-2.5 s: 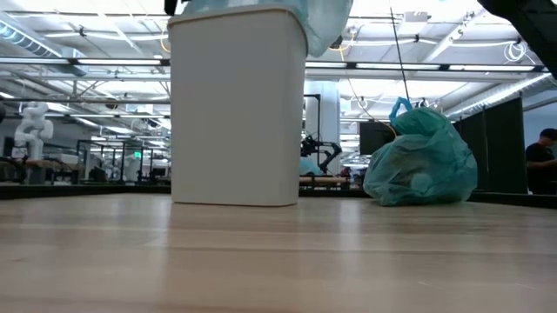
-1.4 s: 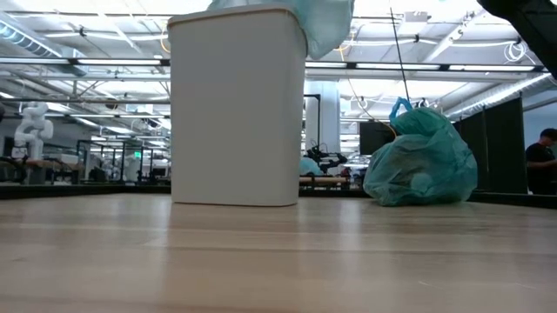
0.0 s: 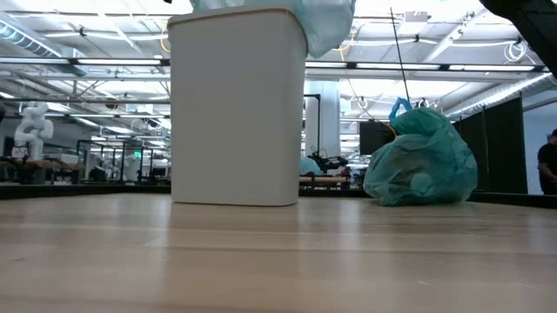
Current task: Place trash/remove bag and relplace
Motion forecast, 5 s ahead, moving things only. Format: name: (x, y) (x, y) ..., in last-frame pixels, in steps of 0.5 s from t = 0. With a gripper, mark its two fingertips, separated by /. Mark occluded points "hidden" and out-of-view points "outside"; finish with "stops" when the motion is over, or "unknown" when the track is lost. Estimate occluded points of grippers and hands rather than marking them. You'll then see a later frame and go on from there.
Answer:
light blue empty bin liner: (284, 12) (283, 15) (283, 18) (281, 20) (278, 22) stops
robot's left gripper: outside outside outside (187, 4)/(187, 4) (187, 3)/(187, 3) (187, 6)/(187, 6) (188, 2)/(188, 2) outside outside outside outside

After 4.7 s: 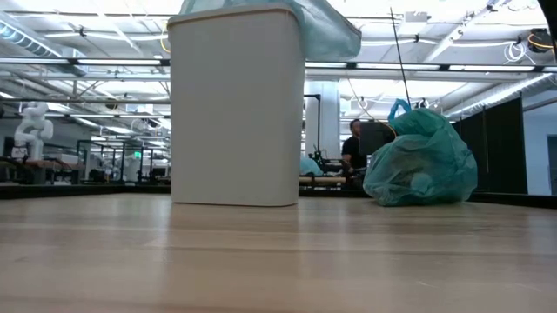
light blue empty bin liner: (277, 24) (277, 24) (276, 23) (270, 19) (265, 15) (265, 14) (261, 13) (239, 9) (208, 13) (216, 17) hidden
robot's right gripper: outside outside outside outside outside outside outside outside (229, 26)/(229, 26) (246, 46)/(246, 46) (251, 43)/(251, 43)

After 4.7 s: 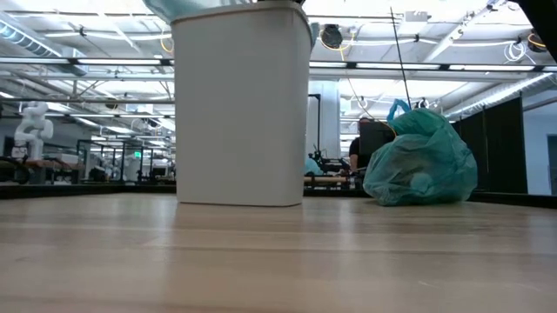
white plastic trash bin: (242, 104) (231, 95) (214, 101) (203, 106) stops
light blue empty bin liner: (222, 17) hidden (205, 26) (196, 26) stops
robot's left gripper: outside outside outside outside outside outside outside (173, 17)/(173, 17) outside outside outside
robot's right gripper: (252, 48)/(252, 48) (248, 47)/(248, 47) outside (250, 6)/(250, 6) outside outside (225, 12)/(233, 30) (243, 27)/(243, 27) (256, 1)/(256, 1) outside outside

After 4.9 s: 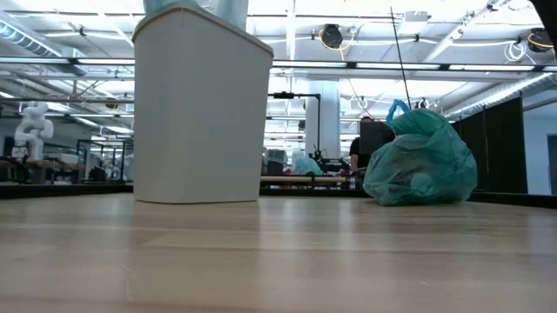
robot's left gripper: outside outside (179, 9)/(179, 9) outside (171, 10)/(171, 10) outside outside outside outside outside outside
robot's right gripper: outside outside outside outside (235, 38)/(235, 38) (223, 8)/(223, 8) (223, 7)/(223, 7) outside (232, 15)/(232, 15) outside outside

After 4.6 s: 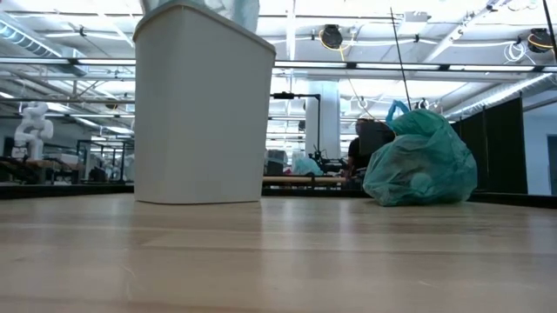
white plastic trash bin: (202, 106) (202, 106) (202, 106) (202, 106) (202, 106) (202, 106) (202, 106) (202, 106) (213, 101) (225, 95) (232, 93)
light blue empty bin liner: (200, 26) (202, 25) (203, 25) (206, 23) (211, 19) (210, 17) (207, 19) (205, 22) (224, 15) (244, 8) hidden
robot's right gripper: outside outside (240, 36)/(253, 46) (262, 40)/(262, 40) (268, 48)/(268, 48) (278, 34)/(278, 34) (282, 37)/(282, 37) (283, 50)/(283, 50) (264, 42)/(271, 51) (266, 64)/(267, 65) (288, 42)/(288, 42)

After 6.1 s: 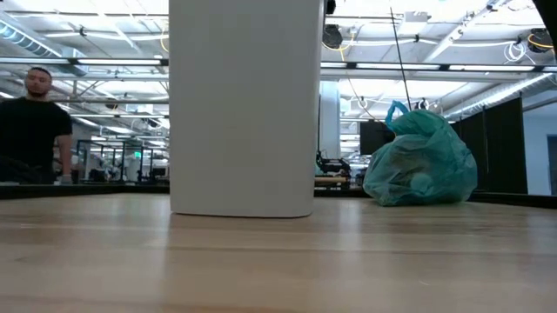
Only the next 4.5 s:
light blue empty bin liner: hidden hidden hidden hidden hidden hidden hidden (291, 7) (299, 13) (301, 14)
robot's left gripper: outside outside outside outside outside (232, 3)/(232, 3) (216, 29)/(216, 29) (215, 30)/(215, 30) (209, 36)/(209, 36) (210, 33)/(210, 33)
robot's right gripper: (288, 32)/(293, 37) outside outside outside outside outside (301, 18)/(301, 18) (310, 49)/(310, 49) (317, 61)/(317, 61) (319, 60)/(319, 60)

